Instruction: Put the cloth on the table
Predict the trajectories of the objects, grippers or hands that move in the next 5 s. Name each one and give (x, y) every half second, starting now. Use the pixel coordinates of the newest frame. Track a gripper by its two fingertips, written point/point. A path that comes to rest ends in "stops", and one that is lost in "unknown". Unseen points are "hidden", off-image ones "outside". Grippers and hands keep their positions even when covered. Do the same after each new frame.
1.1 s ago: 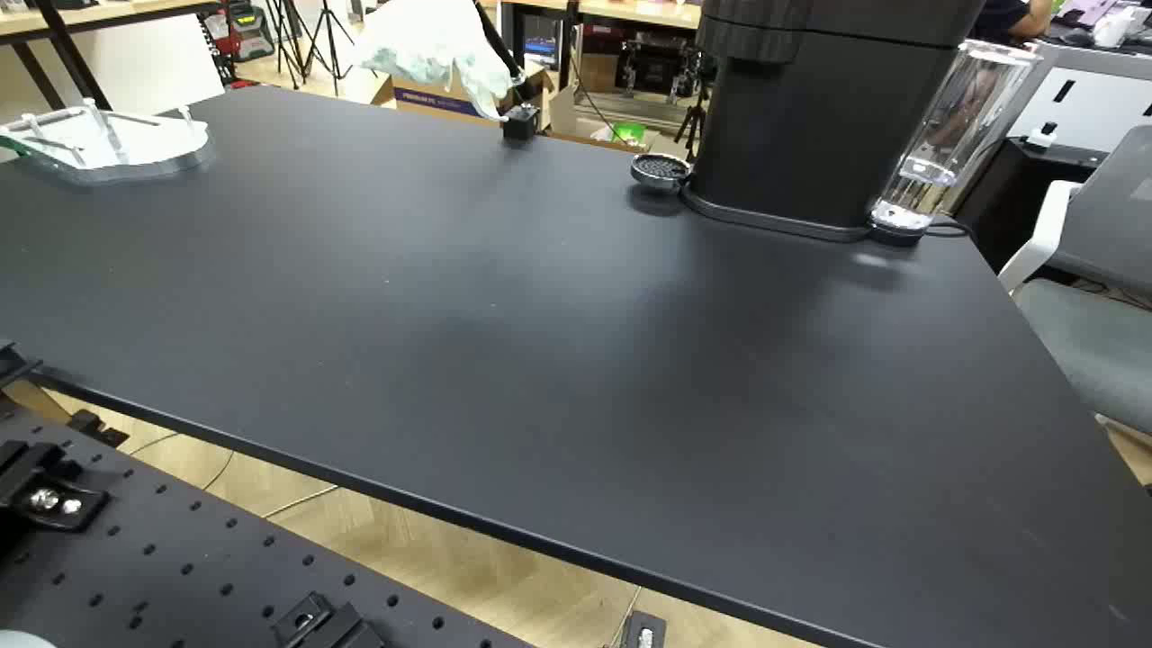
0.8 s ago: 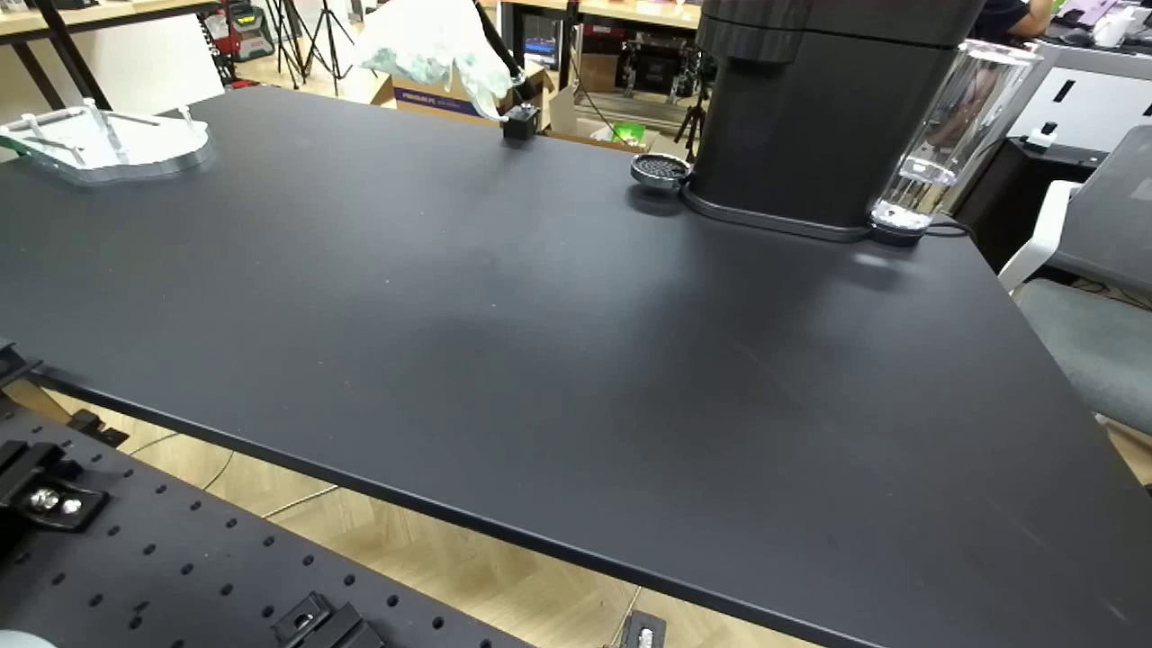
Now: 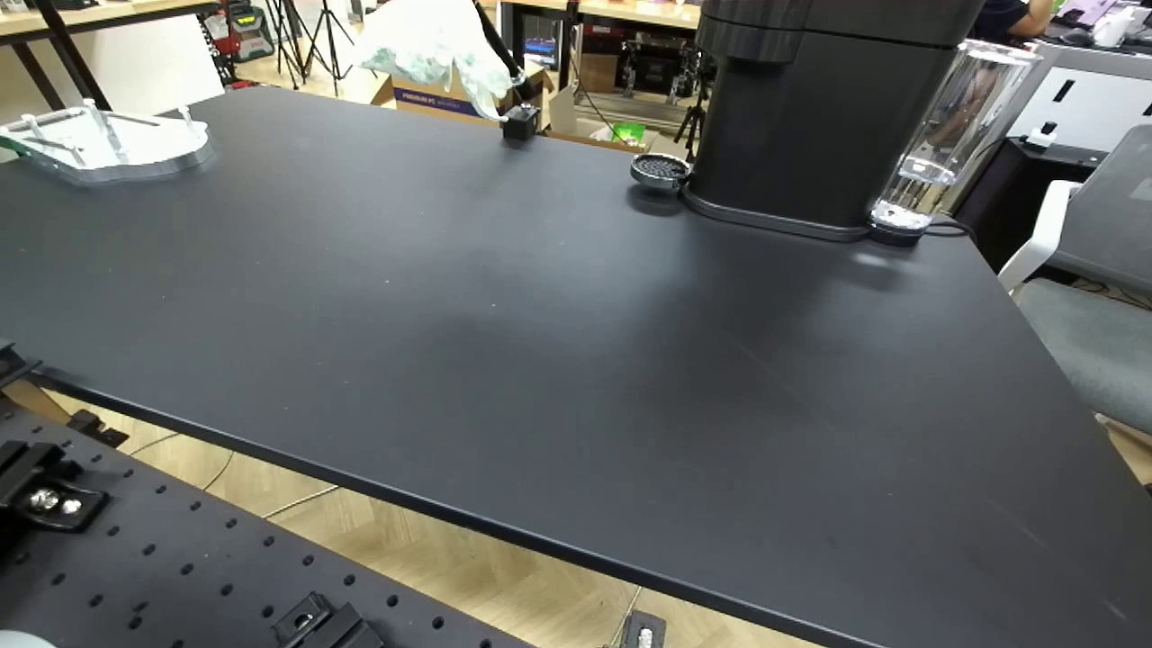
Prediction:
white and green cloth: (432, 47) (432, 47) (432, 47) (432, 46) (432, 45) (432, 46) (432, 47) (444, 77) (457, 108) (470, 137) (499, 120)
black robot gripper: outside outside outside (391, 29)/(486, 40) outside outside (446, 47)/(454, 47) (465, 89)/(474, 89) (484, 131)/(494, 130) (505, 172)/(515, 171) (542, 168)/(553, 165)

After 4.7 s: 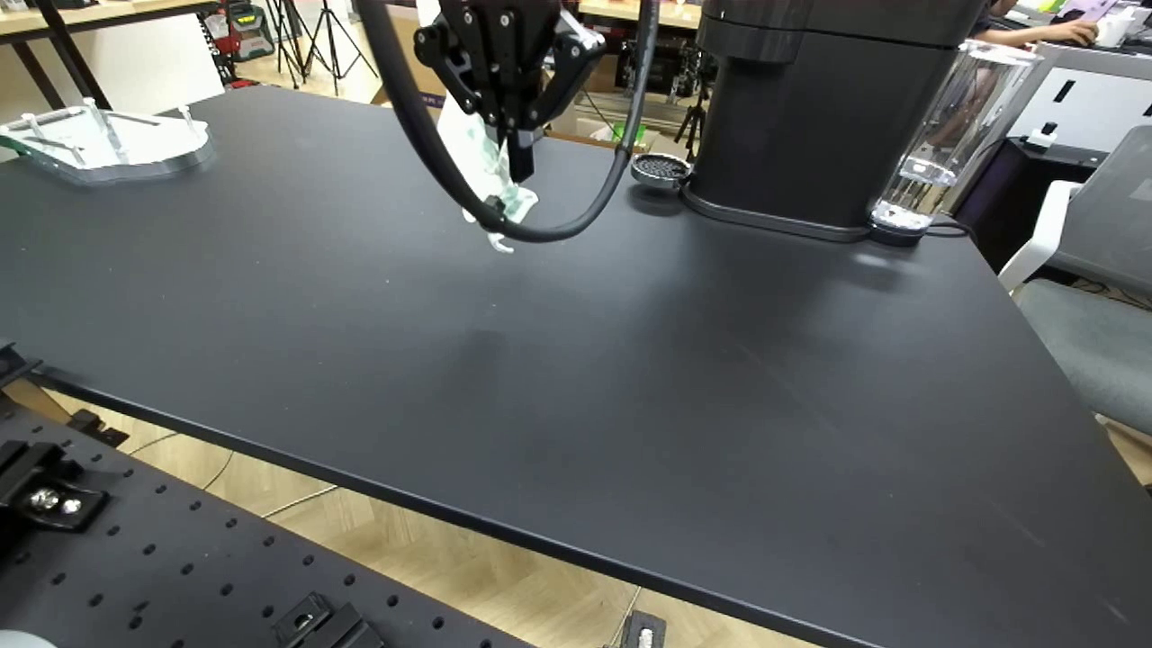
white and green cloth: (482, 140) (507, 109) (518, 76) (488, 38) (452, 2) hidden hidden (576, 36) (569, 102) (559, 200) (549, 299)
black robot gripper: (517, 180)/(527, 178) (553, 156)/(564, 153) (560, 41)/(569, 40) outside outside outside outside outside outside outside (529, 160)/(571, 171)

